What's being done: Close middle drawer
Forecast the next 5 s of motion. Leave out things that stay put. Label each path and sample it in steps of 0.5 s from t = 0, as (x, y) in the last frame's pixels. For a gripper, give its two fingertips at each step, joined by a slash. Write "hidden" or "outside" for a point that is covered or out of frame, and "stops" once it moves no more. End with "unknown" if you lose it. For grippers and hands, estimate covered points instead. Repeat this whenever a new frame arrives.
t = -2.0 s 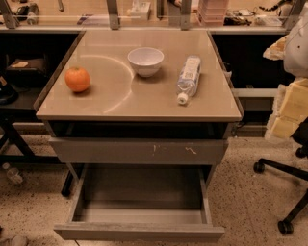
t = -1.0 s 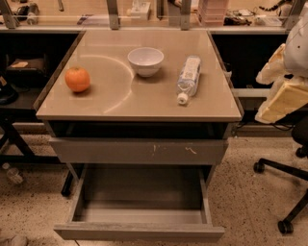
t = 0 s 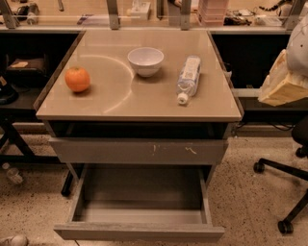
robot gripper: (260, 99)/(260, 95) (273, 146)/(272, 140) (270, 215)/(269, 209) (269, 223)/(268, 216) (261, 244)/(259, 244) (230, 244)/(228, 244) (213, 244)/(212, 244) (199, 244)/(198, 244) (186, 244)/(185, 244) (183, 244)/(183, 244) (181, 244)/(180, 244)

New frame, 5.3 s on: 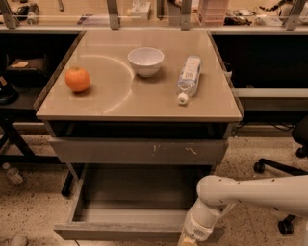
grey wooden drawer: (141, 202) (141, 202) (141, 202) (141, 191) (141, 187) stops
robot gripper: (179, 244)/(179, 244) (179, 244)/(179, 244) (179, 244)/(179, 241) (180, 244)/(182, 226) (179, 244)/(181, 229) (178, 244)/(178, 237) (177, 238)/(177, 231) (175, 228)/(176, 222) (176, 225)/(176, 220) (176, 225)/(176, 220) (175, 230)/(177, 218)

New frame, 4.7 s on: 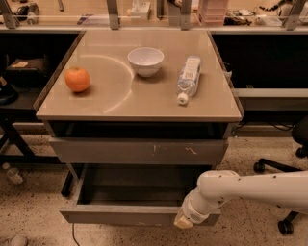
grey wooden drawer: (141, 187) (141, 186) (141, 172) (142, 168) (142, 168) (142, 168) (142, 168) (142, 168) (142, 167) (142, 167) (142, 163)
robot gripper: (176, 225)/(177, 220) (175, 233)/(177, 217) (176, 244)/(184, 198) (176, 243)/(183, 201) (175, 234)/(179, 210) (174, 221)/(177, 207) (174, 208)/(175, 203) (176, 203)/(177, 199) (177, 200)/(178, 197) (177, 200)/(178, 197) (174, 210)/(181, 190)

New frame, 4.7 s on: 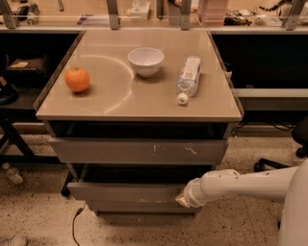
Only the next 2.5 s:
grey wooden drawer: (142, 167) (142, 161) stops
robot gripper: (177, 200)/(178, 197) (172, 215)/(183, 186) (171, 221)/(185, 183) (182, 222)/(199, 186) (215, 234)/(229, 215) (243, 244)/(255, 243)

